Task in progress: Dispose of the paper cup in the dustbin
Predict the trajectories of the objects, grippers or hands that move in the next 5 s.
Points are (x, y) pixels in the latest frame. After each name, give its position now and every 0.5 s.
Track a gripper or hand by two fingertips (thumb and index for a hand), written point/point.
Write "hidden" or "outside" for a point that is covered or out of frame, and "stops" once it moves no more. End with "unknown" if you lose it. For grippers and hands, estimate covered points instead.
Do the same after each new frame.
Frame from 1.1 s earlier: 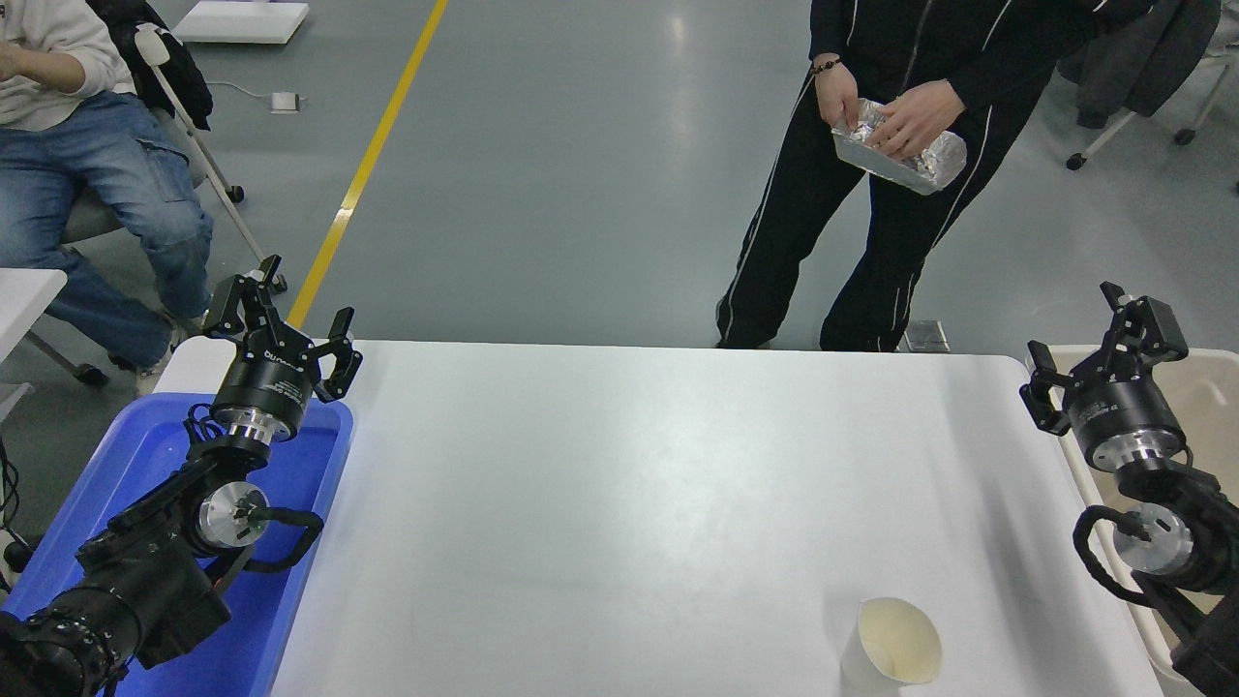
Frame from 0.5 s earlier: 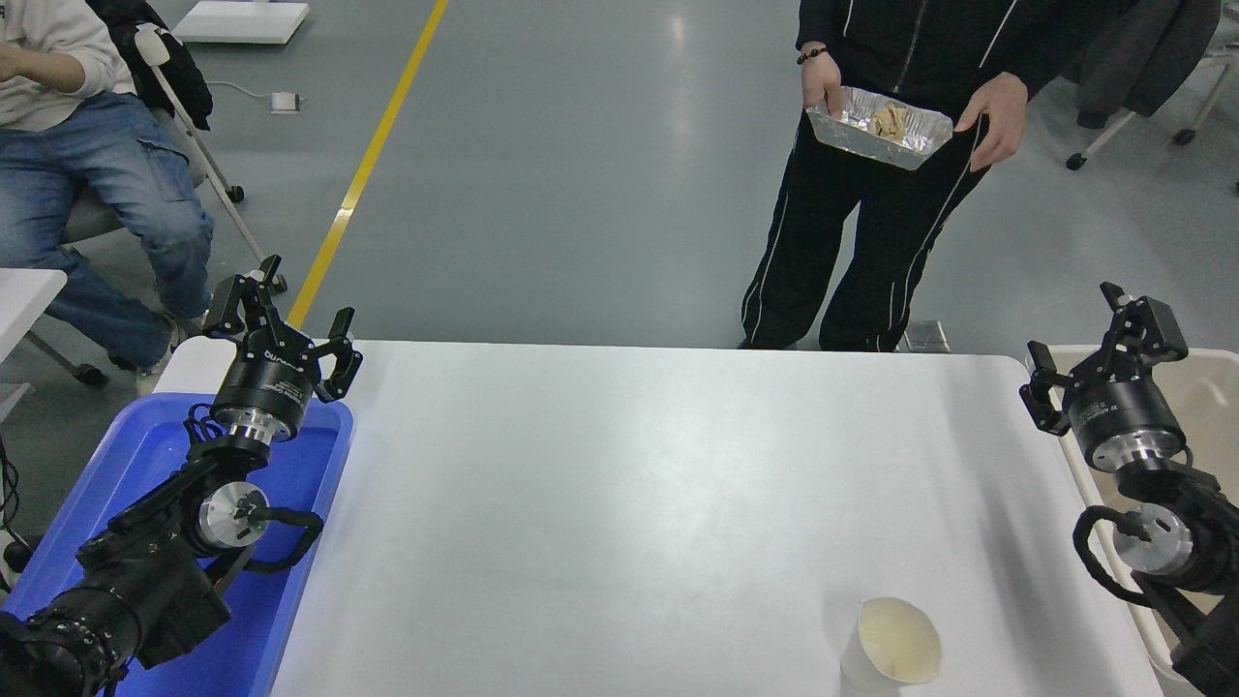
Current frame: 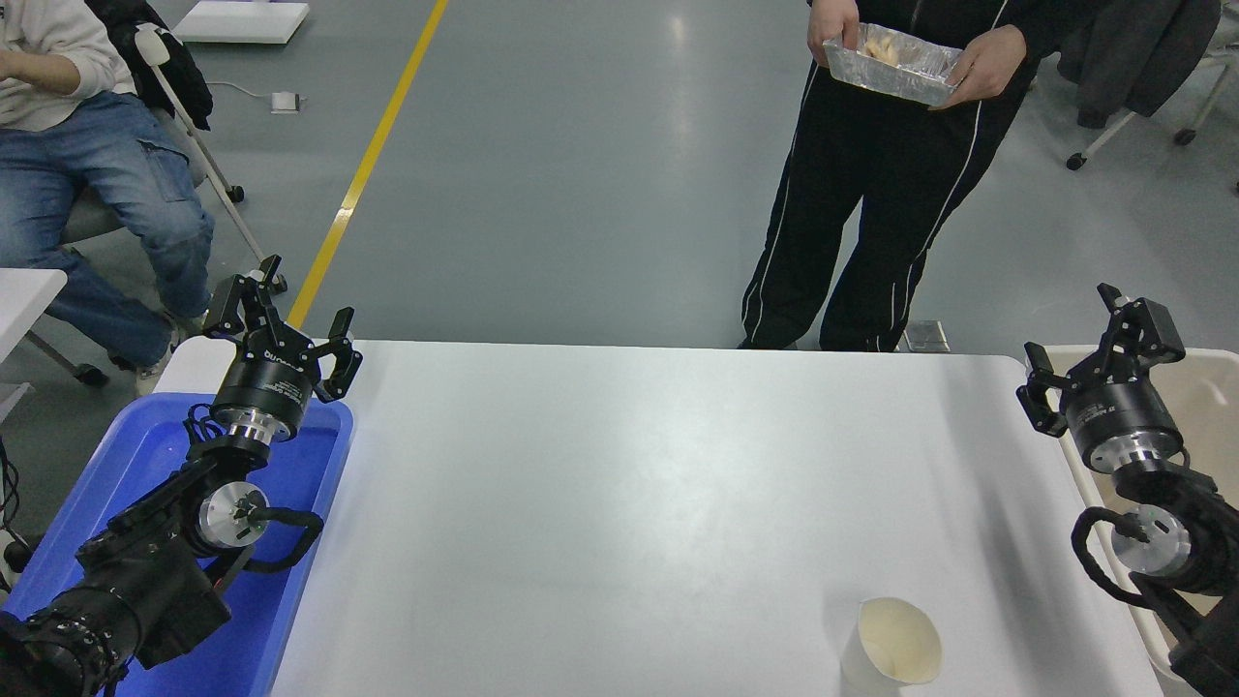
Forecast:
white paper cup: (891, 651) (891, 651) (891, 651) (891, 651) (891, 651) (891, 651) (894, 651) (904, 651) (902, 616) (881, 520) (882, 376)
foil tray with food scraps: (894, 64) (889, 35) (888, 40) (893, 36) (886, 33) (886, 29) (886, 29) (894, 14) (892, 18) (889, 21) (883, 21)
right gripper: (1030, 347)/(1103, 287) (1034, 352)/(1105, 294) (1017, 318)/(1065, 264) (909, 274)/(903, 244) (896, 498)/(880, 502) (944, 614)/(915, 630) (939, 619)/(909, 640) (915, 612)/(891, 631) (922, 603)/(908, 619) (912, 518)/(903, 529) (925, 381)/(918, 391)
left hand of standing person: (850, 46)/(825, 64) (846, 14)/(819, 31) (841, 23)/(817, 37) (850, 17)/(825, 38) (837, 20)/(815, 32) (833, 10)/(815, 23) (833, 17)/(814, 25) (829, 1)/(821, 16) (827, 0)/(817, 18) (824, 0)/(813, 18) (816, 0)/(808, 16)
right hand of standing person: (951, 79)/(933, 107) (949, 53)/(935, 82) (943, 61)/(942, 83) (951, 51)/(951, 75) (947, 43)/(931, 83) (949, 37)/(933, 78) (947, 35)/(928, 75) (958, 20)/(937, 57) (954, 25)/(934, 65) stops

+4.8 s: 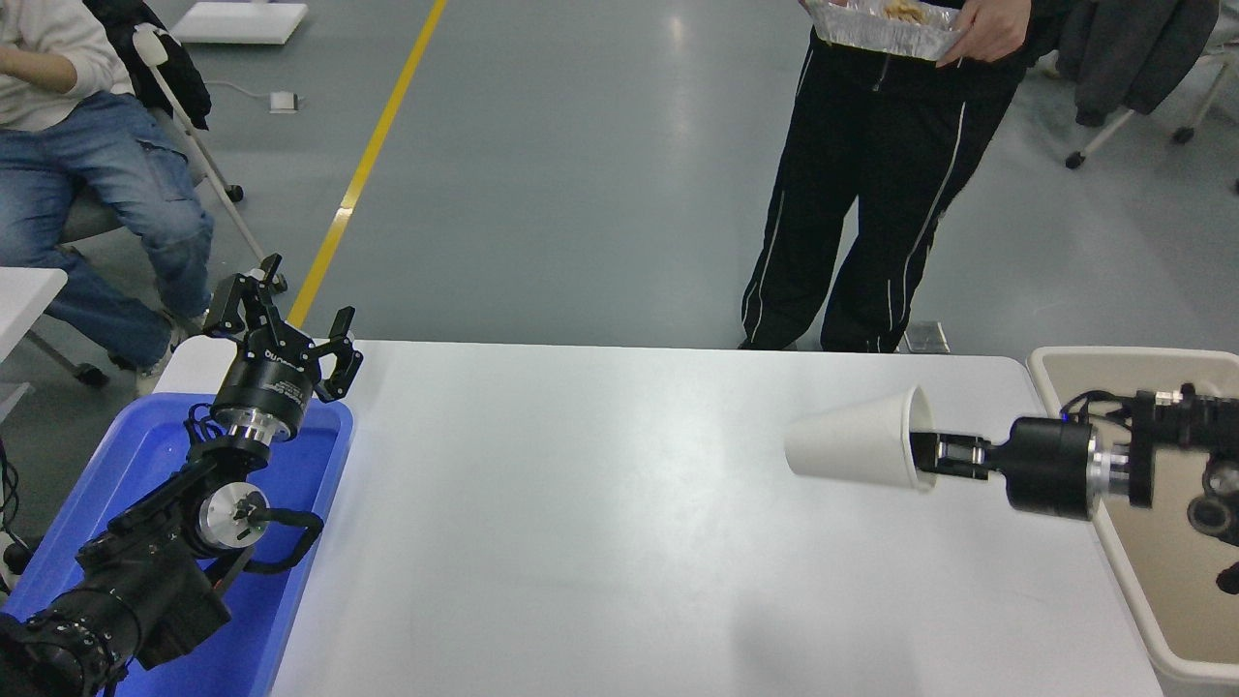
white paper cup: (863, 440) (907, 288) (1116, 260) (1226, 317) (1220, 414) (1207, 479) (1187, 496) hidden hidden hidden hidden
foil tray with food scraps: (885, 21) (881, 21) (879, 14) (873, 14) (874, 21) (876, 25) (878, 26) (883, 31) (891, 41) (886, 45) (881, 48)
right gripper: (902, 445)/(896, 453) (958, 292)/(948, 306) (1133, 283)/(1142, 258) outside outside (1193, 491)/(1205, 460) (1179, 481)/(1198, 435) (1181, 353)/(1193, 314) (1147, 165)/(1175, 128) (1053, 209)/(1114, 121) (1013, 279)/(1088, 213)
left hand of standing person: (819, 0)/(809, 17) (811, 0)/(805, 14) (802, 4)/(813, 34) (794, 6)/(808, 40) (819, 7)/(803, 32) (835, 8)/(800, 27) (839, 10)/(802, 28) (842, 16)/(807, 35) (849, 26)/(817, 43) stops

